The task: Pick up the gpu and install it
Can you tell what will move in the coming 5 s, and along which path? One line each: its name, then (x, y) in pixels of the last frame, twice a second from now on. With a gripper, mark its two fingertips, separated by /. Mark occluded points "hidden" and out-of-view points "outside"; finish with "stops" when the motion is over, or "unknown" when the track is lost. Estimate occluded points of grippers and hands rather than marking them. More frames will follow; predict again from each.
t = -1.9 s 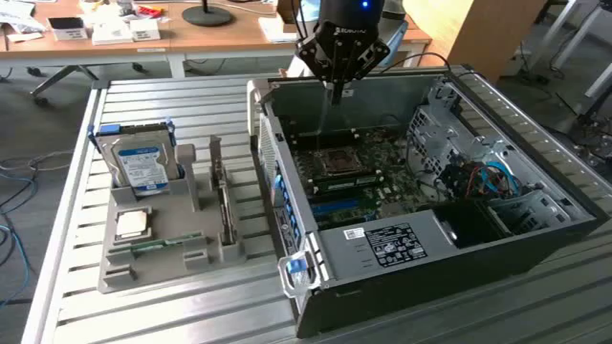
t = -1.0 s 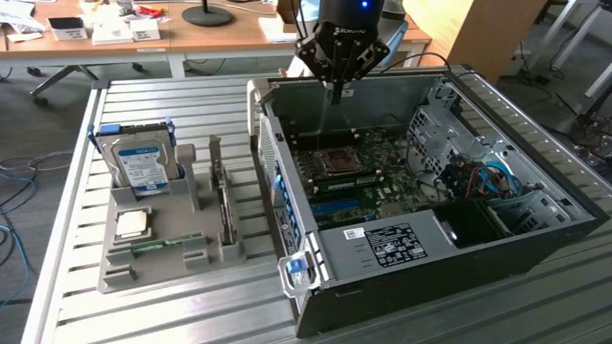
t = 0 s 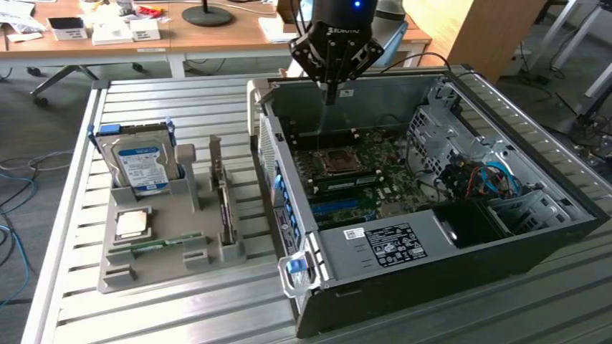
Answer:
gripper: (327, 101)/(326, 101) (323, 101)/(323, 101) (318, 102)/(318, 102) (314, 102)/(313, 102) (309, 102)/(309, 102) (306, 103)/(305, 103) (302, 103)/(302, 103) (298, 103)/(297, 103) (294, 104)/(294, 104) (289, 104)/(288, 104) (285, 104)/(284, 105)

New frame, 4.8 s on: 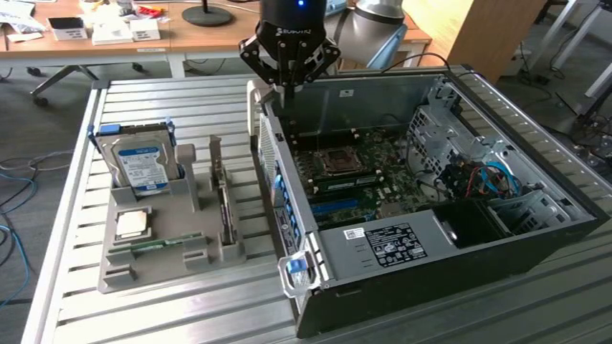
gripper: (286, 104)/(286, 104) (283, 105)/(283, 105) (280, 105)/(279, 105) (277, 105)/(277, 105) (277, 105)/(276, 105) (276, 105)/(276, 105) (272, 106)/(272, 106) (266, 106)/(265, 106) (262, 107)/(261, 107) (259, 107)/(259, 107) (256, 107)/(256, 107)

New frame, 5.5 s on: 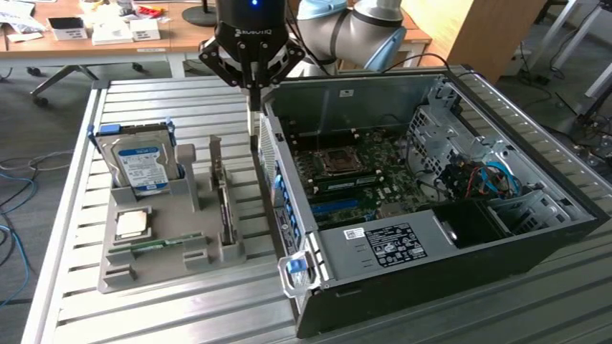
gripper: (254, 107)/(254, 107) (253, 107)/(252, 107) (252, 107)/(251, 107) (248, 108)/(248, 108) (242, 108)/(242, 108) (235, 109)/(235, 109) (233, 109)/(232, 109) (227, 110)/(226, 110) (221, 110)/(221, 110) stops

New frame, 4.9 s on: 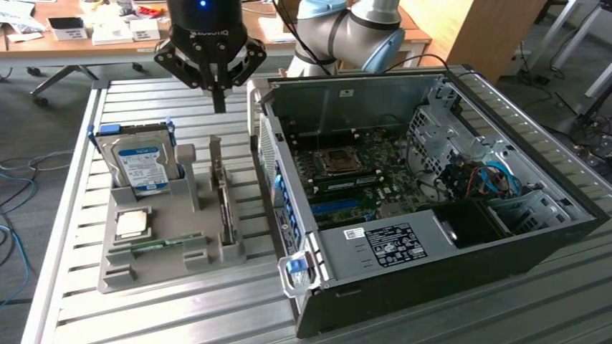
gripper: (220, 109)/(219, 109) (220, 112)/(219, 112) (217, 116)/(217, 116) (215, 116)/(215, 116) (214, 118)/(214, 118) (214, 122)/(214, 122) (214, 129)/(213, 129) (213, 135)/(213, 135) (212, 139)/(212, 139) (211, 141)/(210, 141) (210, 143)/(210, 143)

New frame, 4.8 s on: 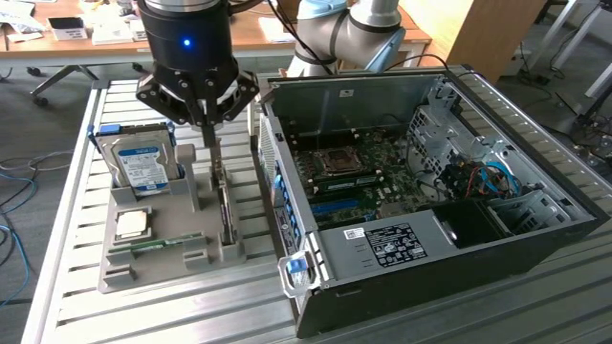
gripper: (211, 142)/(210, 142) (210, 143)/(210, 143) (210, 143)/(210, 143) (210, 143)/(210, 143) (214, 143)/(206, 144) (221, 142)/(200, 144) (221, 144)/(200, 145) (221, 148)/(201, 150) (221, 149)/(201, 151) (222, 154)/(202, 156) (222, 157)/(202, 159)

